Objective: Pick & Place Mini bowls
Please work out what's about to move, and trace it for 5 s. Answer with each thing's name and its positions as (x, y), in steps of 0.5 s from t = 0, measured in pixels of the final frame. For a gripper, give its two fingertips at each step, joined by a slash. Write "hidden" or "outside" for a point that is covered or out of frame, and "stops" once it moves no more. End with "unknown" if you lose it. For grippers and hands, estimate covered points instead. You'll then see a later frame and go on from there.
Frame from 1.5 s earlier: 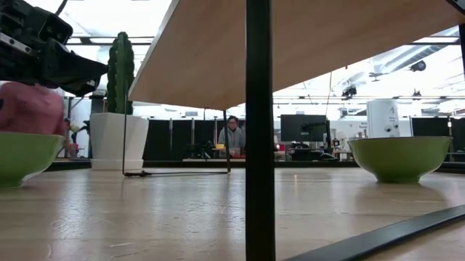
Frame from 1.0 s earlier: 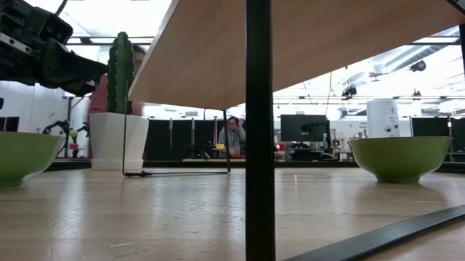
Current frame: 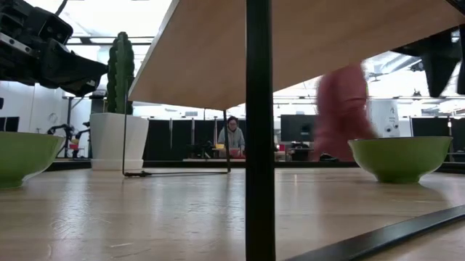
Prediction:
green mini bowl: (400, 158) (400, 158) (400, 158) (398, 154) (393, 145) hidden hidden hidden hidden hidden hidden
right gripper: (434, 97)/(461, 94) (434, 118)/(457, 117) (433, 138)/(452, 139) (429, 146)/(442, 149) (418, 135)/(424, 138) outside outside outside outside outside outside

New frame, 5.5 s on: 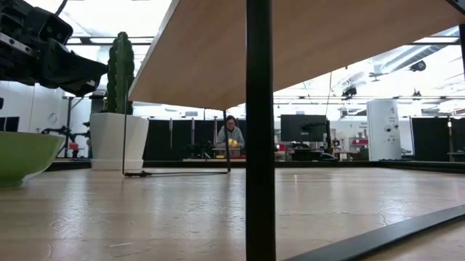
left gripper: (108, 69)/(105, 67) (108, 69)/(105, 67) (108, 69)/(105, 67) (108, 69)/(105, 67) (108, 69)/(105, 67) (108, 69)/(105, 67) (108, 69)/(105, 67) (108, 63)/(105, 61) (106, 36)/(104, 34) outside outside

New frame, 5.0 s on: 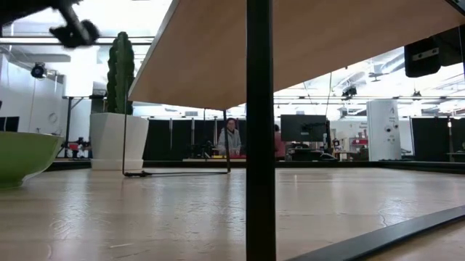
green mini bowl: (22, 158) (22, 158) (22, 158) (22, 158) (22, 158) (24, 157) (27, 155) (26, 109) hidden hidden hidden
left gripper: outside outside outside (17, 85)/(4, 84) (7, 124)/(15, 128) (5, 141)/(15, 142) (1, 146)/(10, 145) (1, 87)/(9, 87) outside outside outside

